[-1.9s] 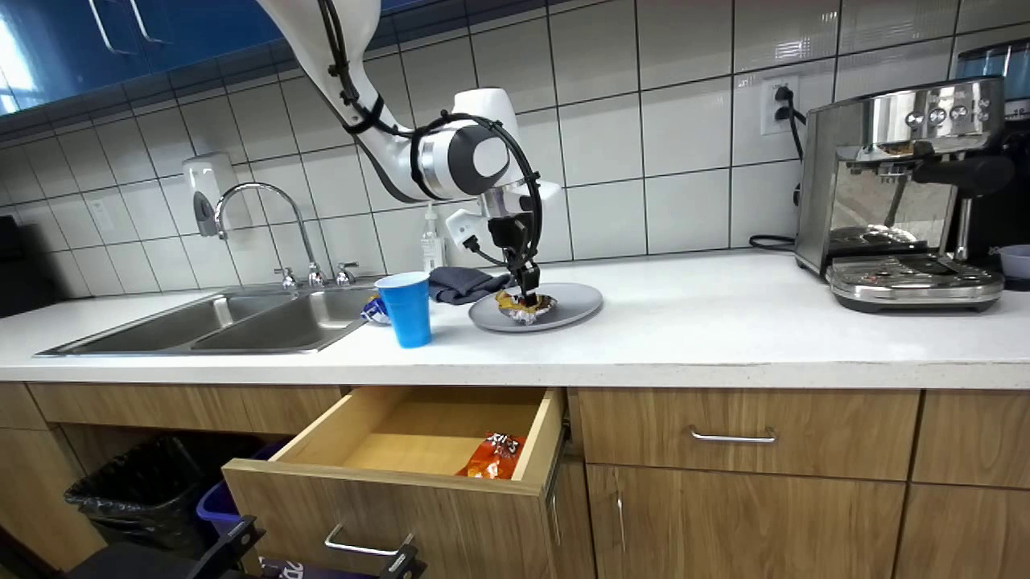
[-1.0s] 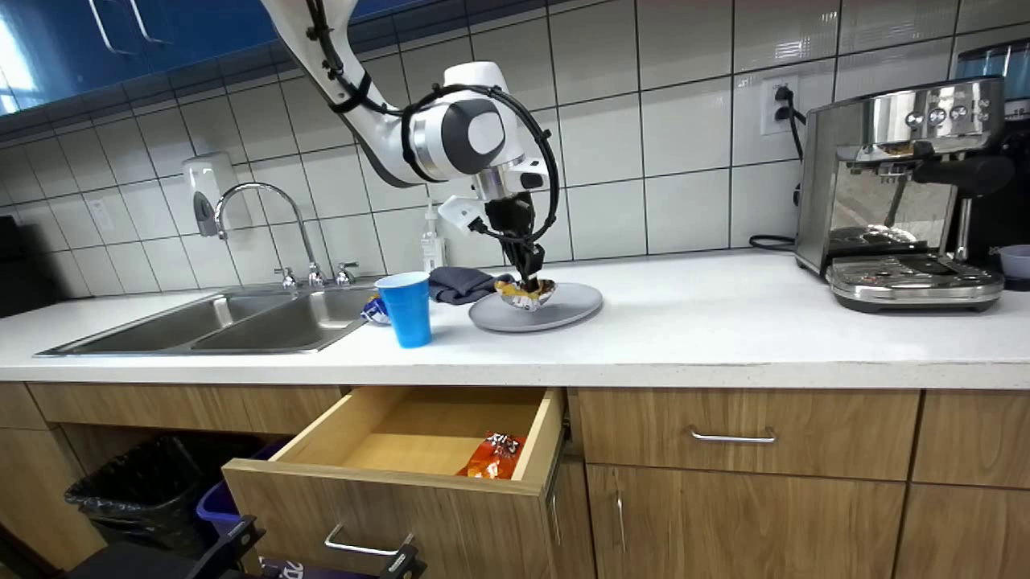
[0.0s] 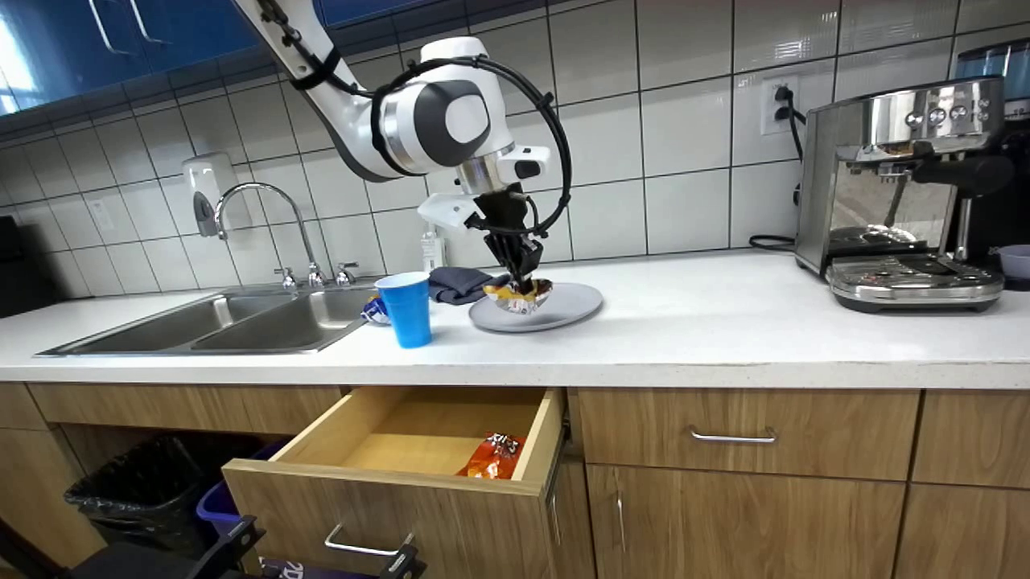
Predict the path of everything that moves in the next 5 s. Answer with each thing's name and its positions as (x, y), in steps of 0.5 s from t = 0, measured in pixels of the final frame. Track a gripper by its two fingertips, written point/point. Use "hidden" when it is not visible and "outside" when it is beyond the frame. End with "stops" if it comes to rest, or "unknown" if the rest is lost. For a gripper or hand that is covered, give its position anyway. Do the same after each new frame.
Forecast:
yellow and brown snack bag: (518, 296) (494, 307) (467, 327) (440, 348) (425, 376) (418, 402) (420, 419) (432, 428) (446, 454) stops
gripper: (528, 292)/(526, 292) (505, 303)/(503, 302) (477, 322)/(475, 322) (452, 343)/(449, 342) (438, 369)/(435, 369) (434, 391)/(431, 391) (435, 410)/(431, 410) (445, 416)/(441, 416) (461, 415)/(436, 418) (473, 397)/(420, 404) (477, 376)/(423, 385)

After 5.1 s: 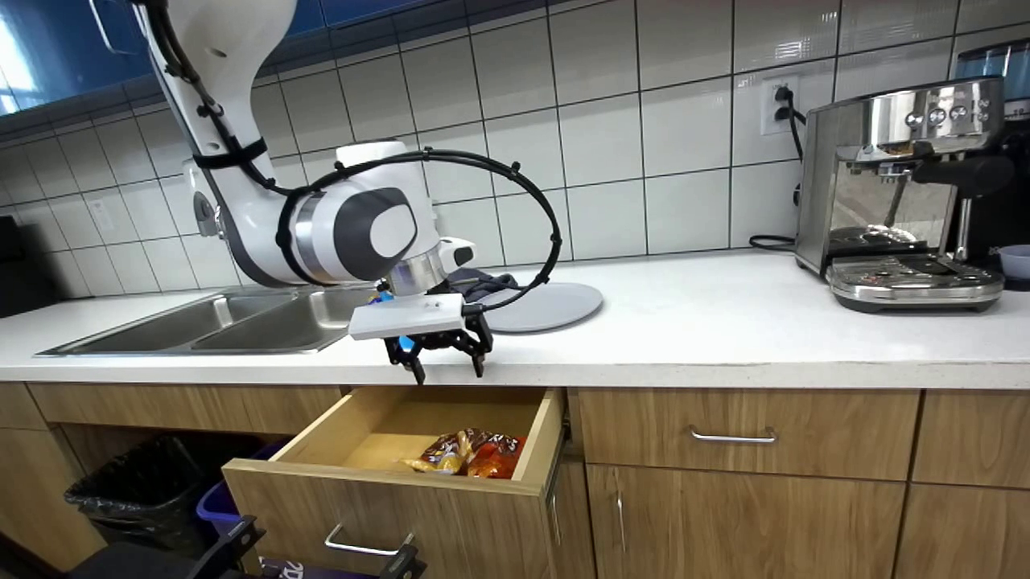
gripper: (478, 374)/(423, 382) (479, 343)/(425, 353) (466, 304)/(414, 312) (460, 268)/(409, 275) (462, 252)/(411, 259) (462, 252)/(411, 259) (462, 253)/(412, 260) (457, 247)/(407, 255) (439, 249)/(390, 257) (417, 250)/(370, 258) (411, 260)/(366, 269)

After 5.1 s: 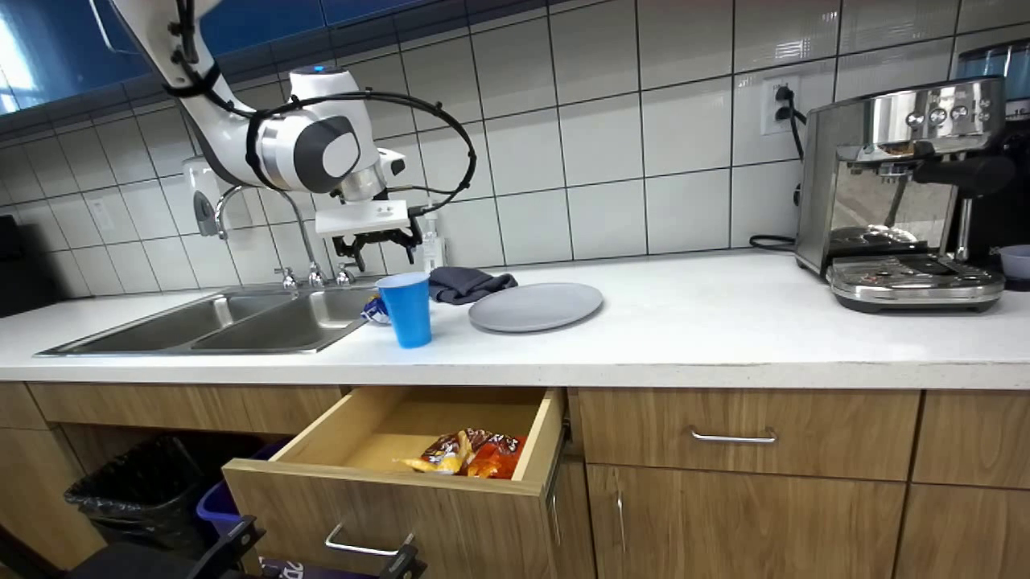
blue snack bag: (385, 309) (385, 309) (385, 309) (385, 309) (385, 309) (385, 309) (385, 309) (383, 307) (384, 297) (385, 286) (385, 274)
gripper: (411, 261)/(366, 270) (408, 267)/(365, 274) (405, 275)/(364, 278) (409, 283)/(368, 284) (409, 288)/(369, 288) (404, 286)/(363, 286) (401, 287)/(364, 287) (392, 291)/(378, 291) (386, 291)/(385, 291) (386, 285)/(385, 285) (381, 259)/(381, 259)

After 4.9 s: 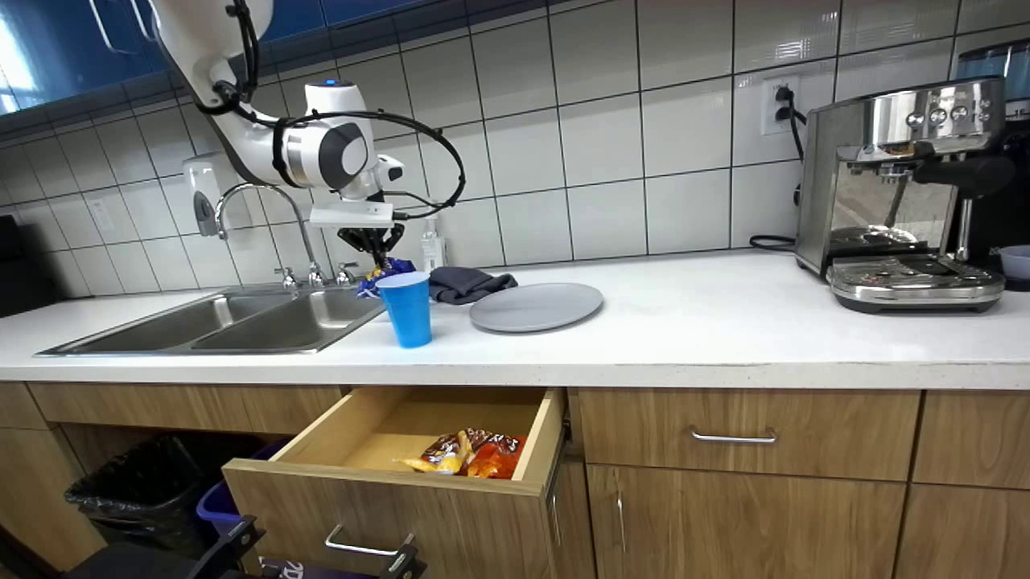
blue snack bag: (386, 278) (383, 263) (377, 252) (371, 242) (362, 233) (360, 226) (351, 232) (350, 257) (352, 282) (355, 301) (358, 330)
gripper: (382, 265)/(382, 265) (380, 247)/(380, 247) (373, 236)/(373, 236) (363, 226)/(363, 226) (354, 216)/(353, 216) (352, 207)/(352, 207) (340, 210)/(340, 210) (338, 229)/(337, 229) (340, 262)/(339, 263) (341, 278)/(341, 278) (346, 304)/(346, 305)

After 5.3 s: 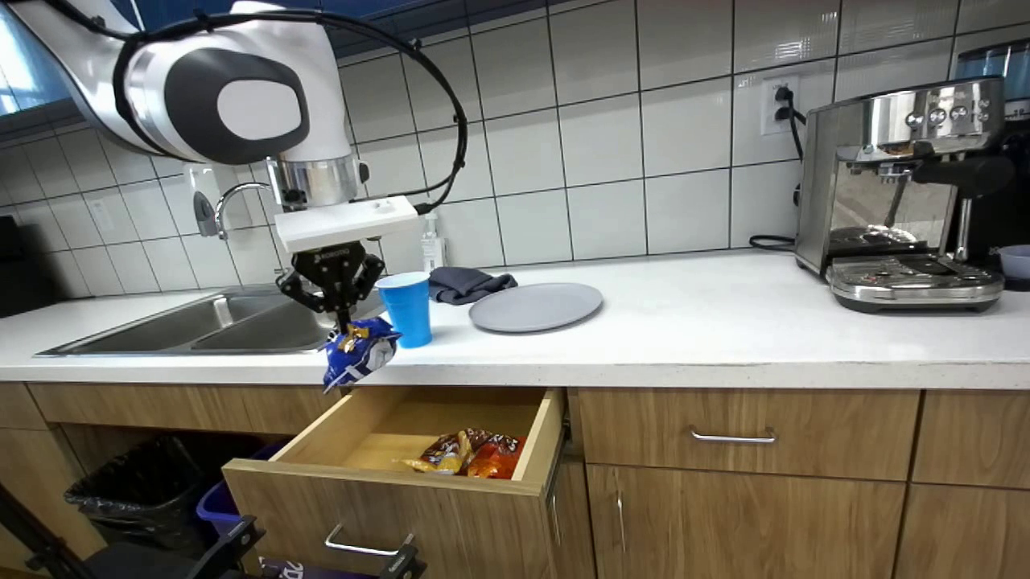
blue snack bag: (360, 352) (359, 390) (366, 403) (374, 415) (381, 428) (383, 444) stops
gripper: (346, 329)/(346, 329) (345, 368)/(344, 368) (347, 397)/(346, 398) (361, 402)/(360, 403) (370, 405)/(368, 406) (387, 401)/(359, 416) (395, 386)/(344, 412) (396, 395)/(341, 422) (399, 401)/(337, 426) stops

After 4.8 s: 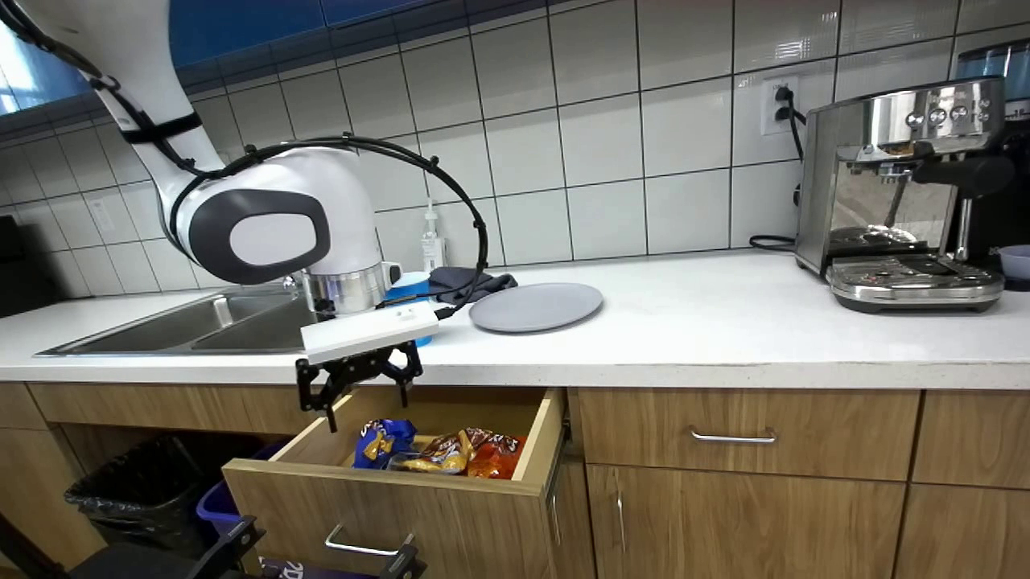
yellow and brown snack bag: (446, 454) (446, 454) (446, 454) (446, 454) (446, 454) (446, 454) (446, 454) (446, 454) (446, 454) (450, 447) (459, 434)
blue snack bag: (383, 445) (383, 445) (383, 445) (383, 445) (383, 445) (383, 445) (383, 445) (383, 445) (383, 445) (389, 439) (401, 426)
wooden drawer with metal handle: (406, 479) (406, 479) (406, 479) (406, 479) (406, 479) (406, 479) (406, 479) (406, 479) (406, 479) (410, 474) (420, 462)
red snack bag: (492, 458) (492, 458) (492, 458) (492, 458) (492, 458) (492, 458) (492, 458) (492, 458) (492, 458) (496, 452) (504, 438)
gripper: (400, 405)/(337, 429) (406, 411)/(340, 431) (405, 426)/(335, 439) (396, 442)/(323, 452) (372, 454)/(292, 461) (363, 463)/(280, 464) (367, 482)/(284, 481) (370, 517)/(290, 514) (382, 528)/(308, 522) (394, 509)/(325, 504) (411, 489)/(347, 487)

